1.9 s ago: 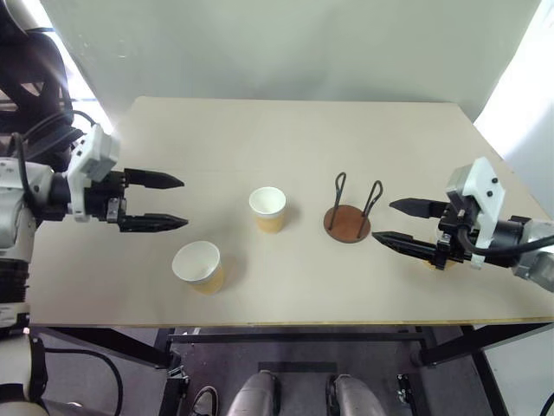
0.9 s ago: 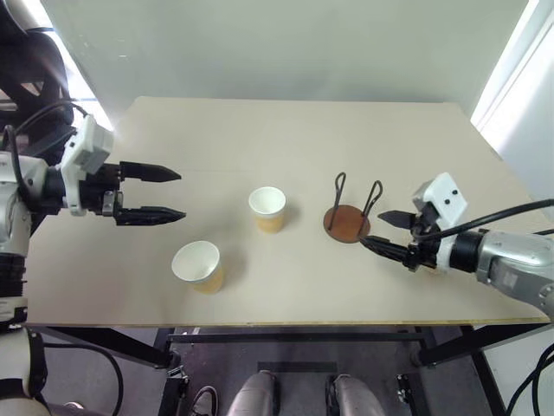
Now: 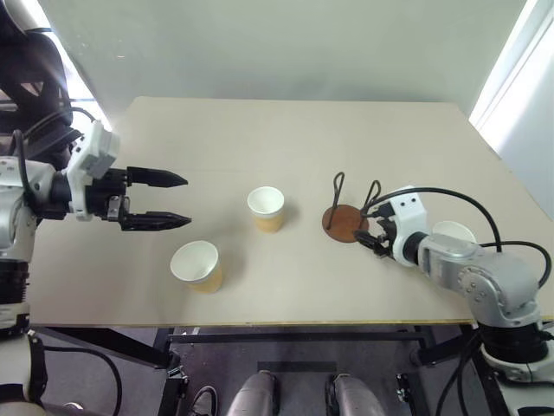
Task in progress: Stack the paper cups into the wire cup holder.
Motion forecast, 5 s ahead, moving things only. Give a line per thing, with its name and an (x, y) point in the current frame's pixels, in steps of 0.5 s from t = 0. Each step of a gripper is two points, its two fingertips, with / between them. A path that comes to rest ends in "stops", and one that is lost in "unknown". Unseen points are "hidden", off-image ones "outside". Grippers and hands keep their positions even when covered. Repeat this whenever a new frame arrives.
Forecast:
wire cup holder with wooden base: (349, 215) (347, 214) (337, 227) (311, 255) (297, 261) stops
left gripper: (188, 183)/(192, 220) (189, 186)/(193, 223) (189, 186)/(193, 224) (189, 186)/(193, 224) (190, 185)/(193, 224) (191, 184)/(194, 222) (190, 170)/(193, 208) (208, 165)/(208, 206) (210, 170)/(210, 211) (206, 188)/(202, 230) (205, 199)/(197, 245)
right gripper: (364, 214)/(352, 232) (351, 208)/(341, 221) (344, 225)/(336, 232) (317, 253)/(314, 259) (304, 259)/(300, 266) (304, 257)/(299, 271) (332, 250)/(322, 287) (416, 232)/(406, 275) (443, 232)/(432, 272) (443, 237)/(435, 274) (442, 247)/(435, 262)

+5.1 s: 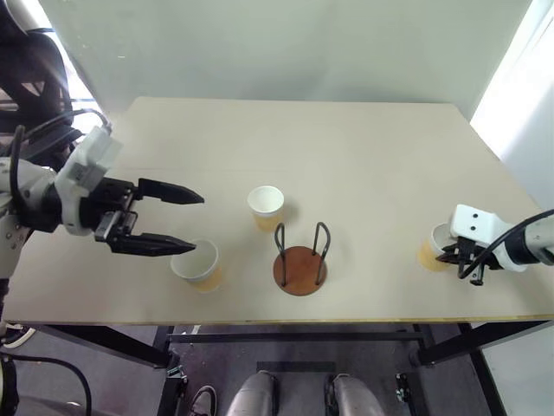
paper cup with tan sleeve: (443, 246) (382, 172) (303, 208) (306, 222) (306, 228) (306, 237) (302, 253) stops
paper cup with tan sleeve: (198, 267) (191, 269) (191, 269) (191, 269) (191, 269) (191, 269) (191, 269) (191, 269) (188, 269) (188, 269) (186, 264)
left gripper: (205, 201)/(197, 247) (201, 198)/(194, 244) (200, 203)/(193, 248) (200, 204)/(194, 249) (200, 204)/(194, 249) (196, 203)/(191, 248) (185, 201)/(181, 246) (183, 236)/(172, 278) (189, 250)/(175, 293) (190, 265)/(174, 308) (184, 268)/(190, 286)
right gripper: (441, 249)/(435, 258) (393, 179)/(379, 191) (317, 207)/(304, 222) (318, 220)/(306, 235) (316, 228)/(305, 242) (319, 222)/(312, 244) (330, 198)/(329, 242) (409, 119)/(410, 185) (401, 134)/(408, 206) (399, 136)/(403, 206) (400, 139)/(403, 207)

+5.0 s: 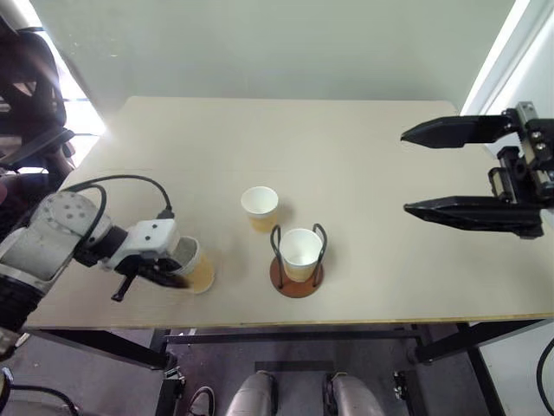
wire cup holder with wooden base: (298, 264) (300, 265) (304, 271) (313, 274) stops
paper cup with tan sleeve: (300, 255) (303, 255) (308, 259) (318, 264) stops
paper cup with tan sleeve: (186, 264) (251, 188) (289, 199) (309, 208) (326, 218) (326, 226) (324, 234) (319, 250) stops
paper cup with tan sleeve: (261, 209) (265, 210) (266, 213) (275, 215) (279, 213) (282, 213) (282, 213) stops
left gripper: (184, 268)/(190, 286) (242, 188)/(250, 211) (278, 195)/(283, 219) (298, 204)/(300, 229) (313, 213)/(314, 239) (315, 223)/(313, 246) (312, 232)/(308, 253) (319, 251)/(303, 264) (359, 183)/(325, 224) (279, 181)/(267, 217) (292, 198)/(278, 231)
right gripper: (400, 139)/(403, 207) (406, 142)/(405, 210) (417, 150)/(406, 222) (422, 159)/(404, 232) (426, 162)/(404, 235) (427, 164)/(402, 237) (425, 168)/(398, 238) (429, 165)/(399, 234) (433, 165)/(403, 234) (429, 168)/(404, 237) (425, 166)/(402, 237)

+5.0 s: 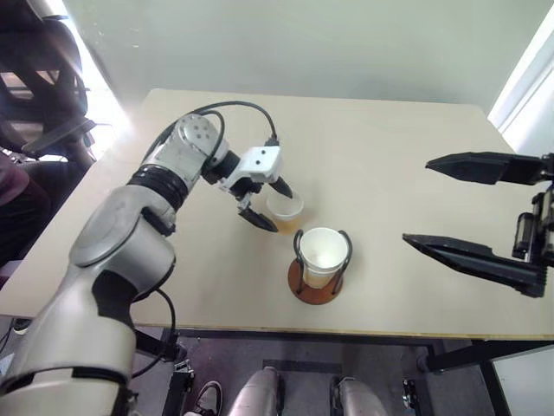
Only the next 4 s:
paper cup with tan sleeve: (286, 211) (286, 211) (302, 150) (340, 185) (326, 228) (322, 242) (320, 250) (314, 250) (314, 246)
left gripper: (292, 198)/(278, 231) (289, 218)/(287, 231) (299, 151)/(303, 162) (329, 181)/(330, 197) (316, 227)/(314, 240) (320, 235)/(304, 255) (326, 212)/(289, 249) (267, 155)/(255, 197) (209, 179)/(206, 214)
right gripper: (425, 166)/(402, 237) (423, 169)/(400, 237) (443, 165)/(416, 234) (453, 172)/(426, 241) (454, 176)/(424, 245) (453, 176)/(423, 244) (455, 177)/(426, 242) (464, 191)/(442, 240) (467, 194)/(450, 235)

